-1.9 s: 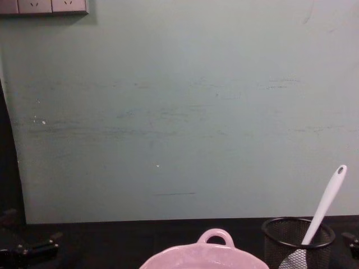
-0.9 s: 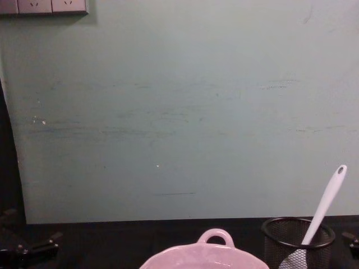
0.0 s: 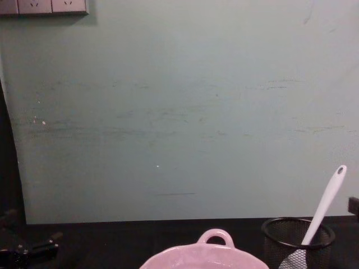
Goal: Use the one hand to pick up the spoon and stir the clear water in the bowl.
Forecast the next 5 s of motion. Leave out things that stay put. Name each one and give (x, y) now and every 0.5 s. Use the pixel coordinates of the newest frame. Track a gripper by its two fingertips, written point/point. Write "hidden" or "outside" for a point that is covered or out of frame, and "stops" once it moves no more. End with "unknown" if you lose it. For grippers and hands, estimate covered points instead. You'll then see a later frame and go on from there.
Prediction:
white silicone spatula: (312, 230) (312, 230) (312, 230) (312, 230) (310, 224) (309, 206) (307, 188) (307, 181) (302, 167) (257, 171) (204, 188)
robot's right gripper: (352, 204)/outside (321, 175)/(355, 189) (308, 171)/(336, 191) (315, 174)/(331, 186) (323, 173)/(327, 176) (313, 139)/(318, 140) (291, 110)/(296, 110) (291, 110)/(296, 110) (290, 100)/(295, 100) (231, 76)/(235, 75) (180, 120)/(185, 119)

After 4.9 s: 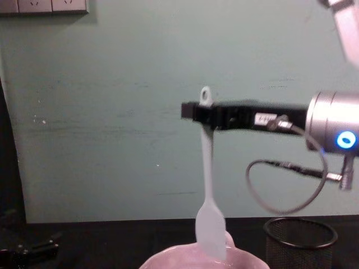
white silicone spatula: (209, 180) (192, 208) (183, 220) (185, 229) (202, 234) (208, 235) (204, 231) (200, 228) (217, 233) (207, 243) (177, 240)
robot's right gripper: (186, 110)/(190, 109) (167, 159)/(171, 158) (151, 168)/(156, 166) (174, 156)/(179, 155) (196, 160)/(200, 159) (173, 172)/(177, 170) (144, 171)/(149, 170) (173, 161)/(177, 160) (198, 164)/(202, 163) (179, 174)/(184, 172) (147, 171)/(152, 170)

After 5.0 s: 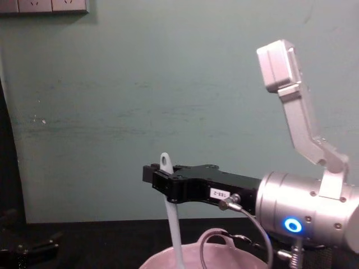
white silicone spatula: (177, 241) (181, 231) (213, 226) (213, 234) (176, 236) (184, 224) (202, 226) (217, 234) (181, 234) (182, 221) (193, 228)
robot's right gripper: (148, 172)/(154, 170) (156, 163)/(161, 162) (188, 158)/(193, 157) (190, 163)/(194, 161) (154, 163)/(159, 162) (160, 156)/(165, 155) (195, 152)/(200, 151) (198, 162)/(203, 161) (162, 160)/(167, 159) (162, 153)/(167, 152) (193, 150)/(198, 149)

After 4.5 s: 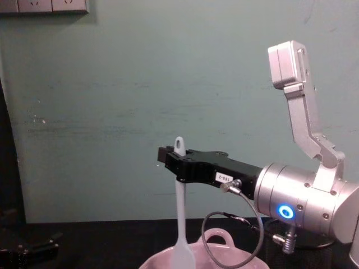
white silicone spatula: (182, 221) (193, 228) (205, 235) (188, 237) (183, 225) (194, 220) (202, 220) (205, 198) (218, 171) (279, 143) (312, 189)
robot's right gripper: (162, 153)/(167, 152) (193, 150)/(198, 149) (200, 160)/(205, 159) (163, 165)/(168, 163) (158, 154)/(163, 152) (191, 150)/(195, 149) (188, 150)/(193, 149) (182, 146)/(186, 145) (198, 90)/(203, 90) (267, 73)/(272, 73) (302, 119)/(307, 119)

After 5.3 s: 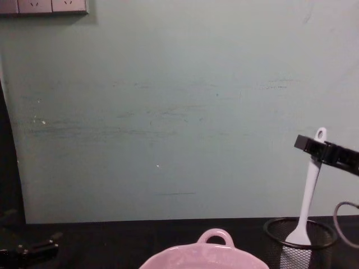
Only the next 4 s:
white silicone spatula: (305, 211) (302, 224) (310, 230) (312, 232) stops
robot's right gripper: (300, 140)/(305, 141) (303, 159)/(306, 161) (314, 171)/(318, 174) (322, 182)/(339, 193) (348, 198)/outside (354, 219)/outside (331, 233)/outside stops

